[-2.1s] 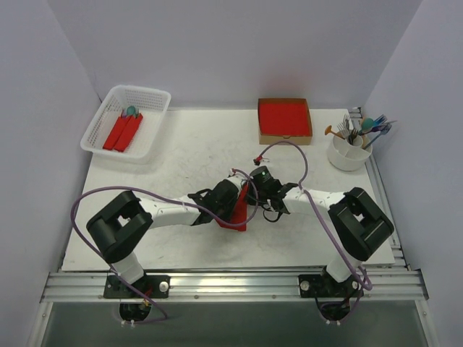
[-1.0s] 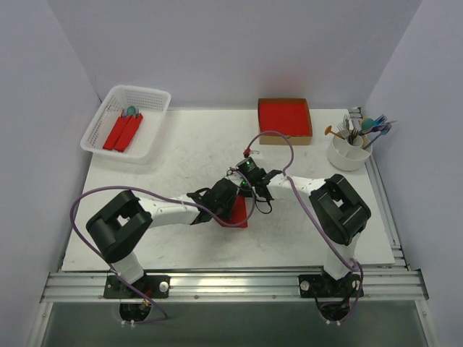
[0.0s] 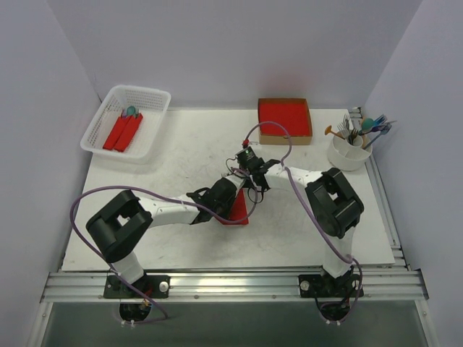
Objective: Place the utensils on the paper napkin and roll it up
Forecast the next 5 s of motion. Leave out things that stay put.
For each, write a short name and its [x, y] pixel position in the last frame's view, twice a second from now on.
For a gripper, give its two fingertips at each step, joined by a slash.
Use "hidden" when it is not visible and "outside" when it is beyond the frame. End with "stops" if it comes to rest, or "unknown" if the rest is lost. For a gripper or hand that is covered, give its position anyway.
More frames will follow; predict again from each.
robot's left gripper: [226, 209]/[229, 210] [227, 209]/[230, 211] [227, 209]/[230, 211] [228, 210]/[231, 212] [228, 210]/[231, 212] [229, 210]/[231, 212] [229, 210]/[231, 212] [228, 210]/[231, 212] [231, 213]/[233, 215] [236, 216]/[238, 218] [229, 212]/[231, 213]
robot's right gripper: [241, 185]/[243, 185] [238, 179]/[240, 179] [236, 178]/[238, 178] [240, 173]/[242, 173] [241, 173]/[243, 173] [239, 176]/[242, 176] [240, 180]/[242, 180] [241, 181]/[243, 181] [251, 178]/[256, 178] [252, 186]/[256, 186] [242, 202]/[245, 202]

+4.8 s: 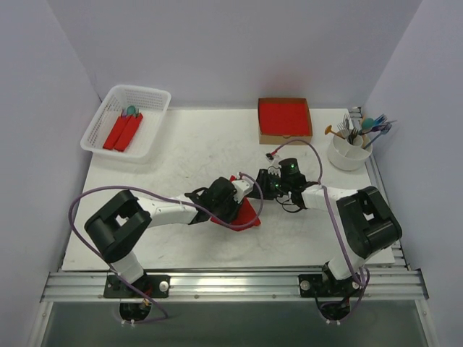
red paper napkin: [235, 207] [228, 203] [226, 200] [225, 198] stops
robot's left gripper: [234, 215]/[236, 217] [224, 209]/[226, 210] [218, 201]/[221, 202] [215, 195]/[218, 196] [215, 195]/[218, 196] [215, 195]/[218, 196] [215, 194]/[218, 195] [216, 194]/[219, 195] [215, 194]/[218, 195] [215, 194]/[218, 195] [213, 185]/[218, 187]
robot's right gripper: [246, 195]/[249, 196] [235, 204]/[238, 203] [228, 197]/[231, 197] [226, 197]/[227, 198] [218, 207]/[219, 208] [214, 212]/[216, 212] [214, 212]/[215, 212] [221, 195]/[222, 195] [217, 206]/[219, 207] [215, 209]/[217, 210] [215, 211]/[216, 211]

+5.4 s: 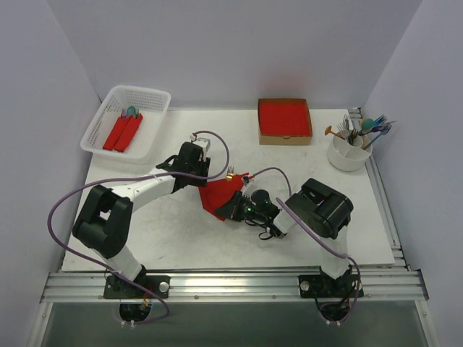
red paper napkin: [222, 195] [222, 195] [222, 195] [222, 195] [223, 195] [225, 195] [228, 194] [230, 194] stops
robot's left gripper: [197, 179]/[206, 181] [196, 182]/[203, 183] [199, 183]/[199, 183] [200, 184]/[200, 184] [209, 178]/[209, 178] [217, 183]/[217, 183] [224, 185]/[224, 185] [229, 185]/[229, 185] [232, 185]/[232, 185] stops
robot's right gripper: [215, 211]/[216, 211] [215, 211]/[216, 211] [215, 211]/[217, 211] [215, 211]/[217, 211] [216, 211]/[217, 211] [216, 210]/[218, 210] [219, 209]/[220, 210] [220, 209]/[222, 209] [224, 206]/[226, 207] [230, 199]/[232, 200] [238, 197]/[240, 197]

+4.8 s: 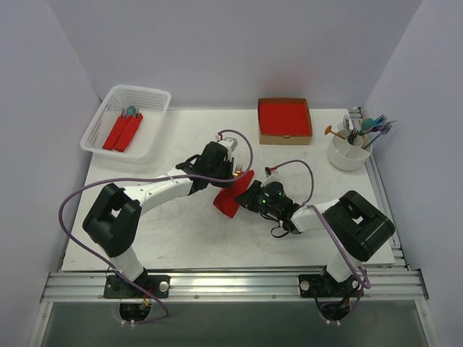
robot's left gripper: [233, 182]/[233, 182] [234, 183]/[234, 183] [238, 184]/[238, 184] [240, 184]/[240, 184] [241, 184]/[241, 184] [242, 189]/[242, 189] [240, 187]/[240, 187] [237, 185]/[237, 185] [238, 184]/[238, 184] [241, 186]/[241, 186] [241, 186]/[241, 186]
robot's right gripper: [235, 198]/[238, 199] [238, 199]/[240, 200] [235, 198]/[237, 198] [232, 195]/[234, 195] [231, 195]/[233, 196] [229, 195]/[231, 195] [230, 195]/[232, 196] [225, 202]/[227, 202] [222, 206]/[224, 206] [220, 205]/[223, 206] [227, 202]/[231, 203]

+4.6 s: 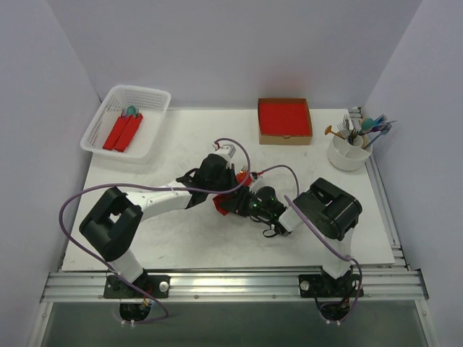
robot's left gripper: [240, 187]/[240, 187] [241, 186]/[241, 186] [240, 188]/[240, 188] [240, 191]/[240, 191] [241, 191]/[241, 191] [241, 191]/[241, 191] [241, 191]/[241, 191] [235, 191]/[241, 192] [215, 184]/[234, 190] [184, 193]/[206, 194] [186, 200]/[207, 201]
robot's right gripper: [220, 204]/[223, 206] [232, 201]/[236, 202] [249, 183]/[256, 188] [242, 180]/[249, 186] [238, 183]/[245, 189] [236, 184]/[240, 189] [236, 183]/[237, 185] stops

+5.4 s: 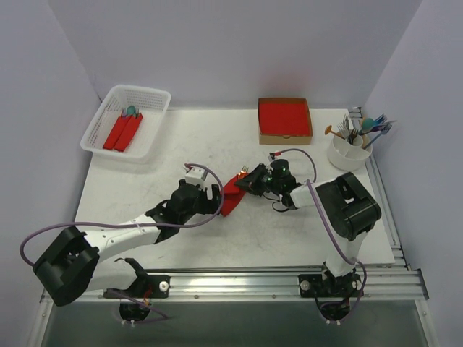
red paper napkin: [231, 194] [231, 194] [231, 194] [232, 195] [233, 196] [236, 197] [238, 199] stops
gold fork: [234, 189] [234, 188] [234, 188] [235, 188] [238, 190] [241, 191] [243, 193] stops
robot's left gripper: [203, 195]/[223, 199] [206, 196]/[226, 201] [205, 201]/[221, 204] [207, 202]/[220, 204] [210, 203]/[217, 203] [210, 203]/[218, 204] [210, 204]/[219, 206] [208, 205]/[219, 207] [208, 203]/[223, 206] [212, 202]/[228, 207] [220, 194]/[235, 202]
robot's right gripper: [235, 184]/[237, 185] [237, 183]/[238, 185] [237, 183]/[238, 184] [238, 184]/[239, 185] [244, 185]/[245, 187] [245, 188]/[246, 189] [246, 187]/[247, 188] [246, 198]/[248, 199] [249, 200]/[251, 201] stops

